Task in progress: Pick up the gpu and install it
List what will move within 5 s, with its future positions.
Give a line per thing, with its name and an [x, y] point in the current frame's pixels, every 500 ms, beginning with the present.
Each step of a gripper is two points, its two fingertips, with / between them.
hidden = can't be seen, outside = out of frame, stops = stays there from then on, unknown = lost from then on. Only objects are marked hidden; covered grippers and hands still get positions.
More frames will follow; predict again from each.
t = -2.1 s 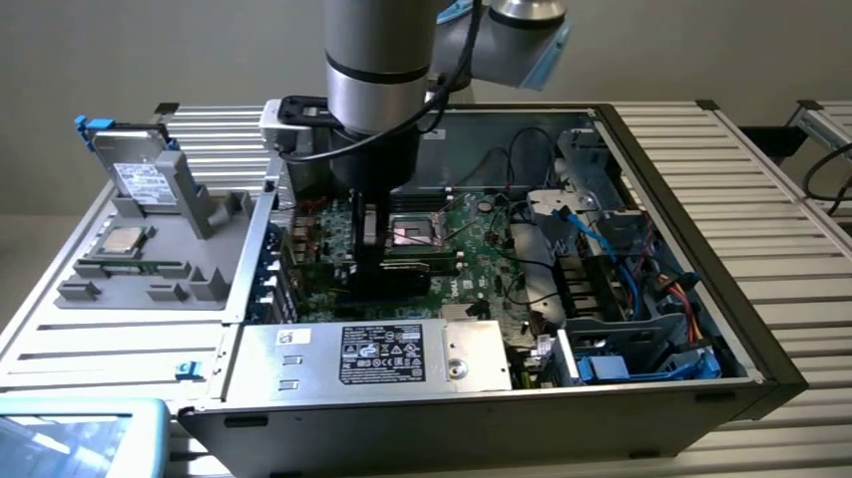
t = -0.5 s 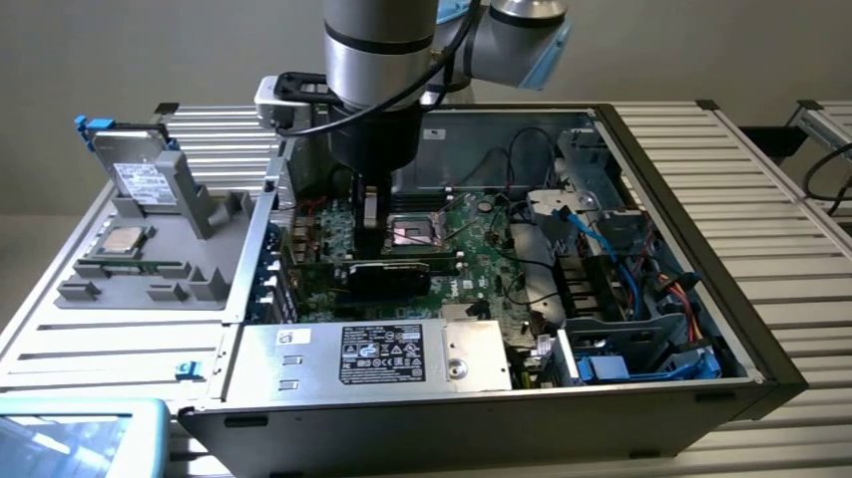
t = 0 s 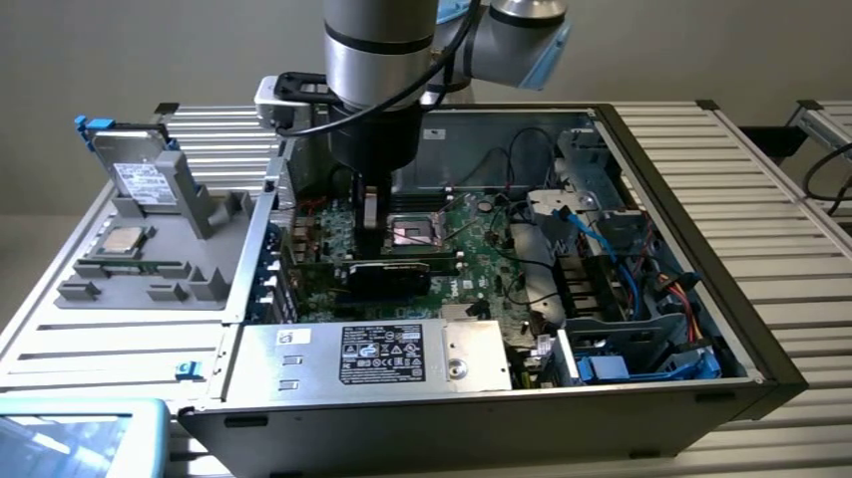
gripper: [370, 238]/[369, 256] [370, 246]/[370, 248] [369, 247]/[369, 248] [367, 248]/[367, 250] [368, 251]/[368, 253] [366, 252]/[366, 253] [366, 252]/[366, 254] [366, 253]/[366, 254] [362, 253]/[362, 255] stops

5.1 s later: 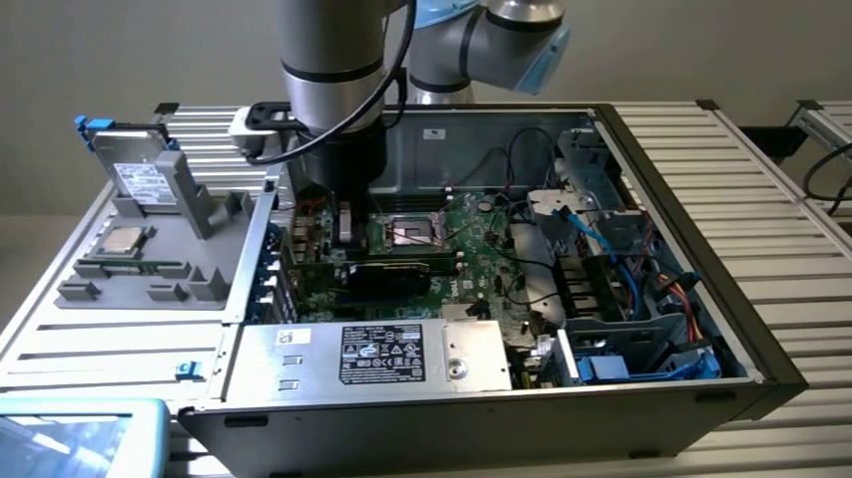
gripper: [358, 255]/[358, 257] [356, 256]/[356, 257] [356, 258]/[356, 259] [355, 259]/[355, 260] [354, 261]/[354, 262] [354, 260]/[354, 262] [360, 251]/[360, 253] [369, 250]/[369, 251] [380, 252]/[380, 253] [379, 259]/[379, 261] [380, 260]/[380, 262]

